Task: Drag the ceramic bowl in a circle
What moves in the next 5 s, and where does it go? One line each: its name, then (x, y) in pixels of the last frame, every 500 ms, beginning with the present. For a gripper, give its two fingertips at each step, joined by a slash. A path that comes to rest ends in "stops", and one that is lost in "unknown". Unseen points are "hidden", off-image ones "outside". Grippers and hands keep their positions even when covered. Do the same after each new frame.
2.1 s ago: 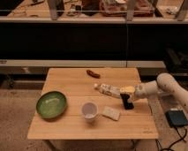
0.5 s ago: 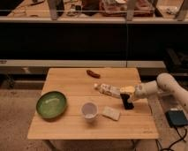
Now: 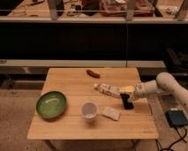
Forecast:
robot's right gripper: (126, 99)/(117, 92) (110, 92)/(95, 92) (78, 91)/(60, 99) (63, 93)/(43, 104) (66, 95)/(47, 105) (72, 88)/(57, 94) (71, 85)/(56, 91) (68, 87)/(52, 93) (64, 93)/(48, 98) (61, 98)/(51, 101) (59, 97)/(57, 97)

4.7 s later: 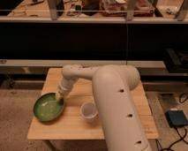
green ceramic bowl: (49, 107) (52, 104) (63, 104) (66, 112) (51, 119) (44, 109) (56, 100) (66, 101) (68, 108) (59, 114) (56, 111)
robot's right gripper: (61, 98)/(55, 101) (61, 95)/(60, 95) (76, 99)/(75, 99) (81, 105)/(80, 106) (63, 107)/(62, 108) (53, 101)/(52, 101) (68, 91)/(67, 91) (80, 99)/(79, 99) (82, 100)/(81, 100) (70, 103)/(69, 103) (62, 98)/(61, 99)

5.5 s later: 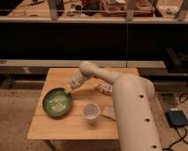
green ceramic bowl: (57, 103) (71, 96) (83, 101) (86, 111) (72, 115) (61, 111) (63, 105) (69, 102) (79, 105) (88, 109) (79, 118)
translucent plastic cup: (91, 112) (91, 112) (94, 118) (97, 125) (98, 126) (98, 126) (98, 126) (98, 126) (98, 126) (98, 126) (99, 129)
robot's right gripper: (66, 92)/(65, 92) (78, 90)/(77, 91) (95, 95)/(94, 95) (94, 98)/(94, 99) (80, 101)/(79, 102) (67, 97)/(67, 98) (66, 93)/(66, 93) (79, 92)/(78, 92) (92, 93)/(91, 93) (96, 97)/(95, 98) (85, 102)/(84, 103)

